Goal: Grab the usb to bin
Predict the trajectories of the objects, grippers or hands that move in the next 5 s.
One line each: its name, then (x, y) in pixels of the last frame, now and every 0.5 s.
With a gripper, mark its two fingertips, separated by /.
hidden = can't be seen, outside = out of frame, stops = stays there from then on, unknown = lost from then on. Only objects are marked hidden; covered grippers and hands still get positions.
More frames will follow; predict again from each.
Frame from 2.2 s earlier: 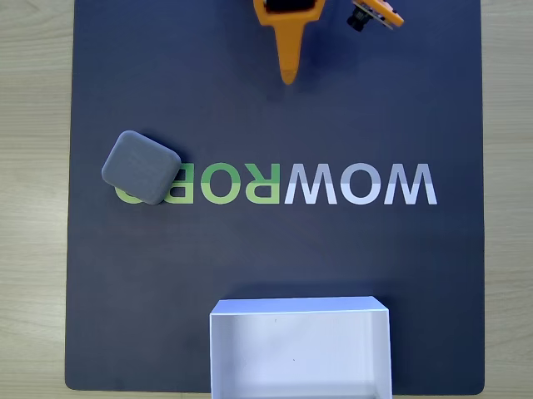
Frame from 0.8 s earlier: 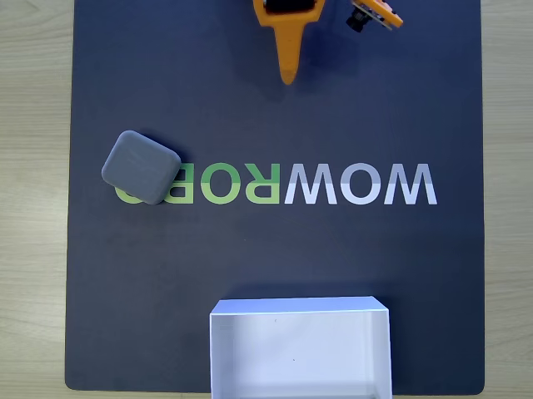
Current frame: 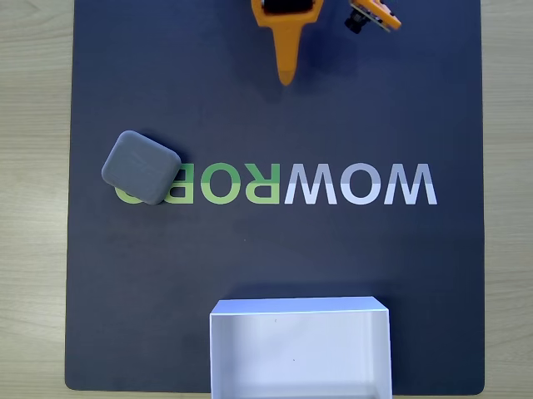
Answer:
grey rounded square case: (142, 167) (142, 167) (142, 167) (142, 167) (142, 167) (142, 167) (142, 167) (158, 176) (207, 201) (255, 226) (278, 271)
gripper: (278, 90)/(279, 90) (245, 127)/(246, 127) (160, 136)/(161, 136) (156, 124)/(208, 130) (158, 144)/(228, 152) (164, 152)/(230, 160) (164, 150)/(228, 159) (165, 151)/(207, 157) (155, 162)/(196, 167) (241, 221)/(301, 204) (268, 257)/(333, 239)

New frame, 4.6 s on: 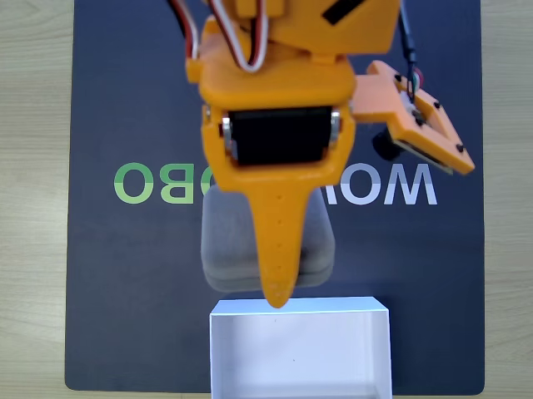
grey rounded square case: (267, 233) (282, 284) (296, 336) (307, 365) (312, 363) stops
gripper: (265, 215)/(328, 195) (272, 289)/(332, 271) (301, 350)/(348, 332) (305, 355)/(352, 336) (307, 354)/(364, 332) (306, 350)/(386, 318) (306, 350)/(405, 306) (269, 222)/(391, 181) (265, 97)/(310, 85) (280, 65)/(284, 64) (278, 62)/(282, 60)

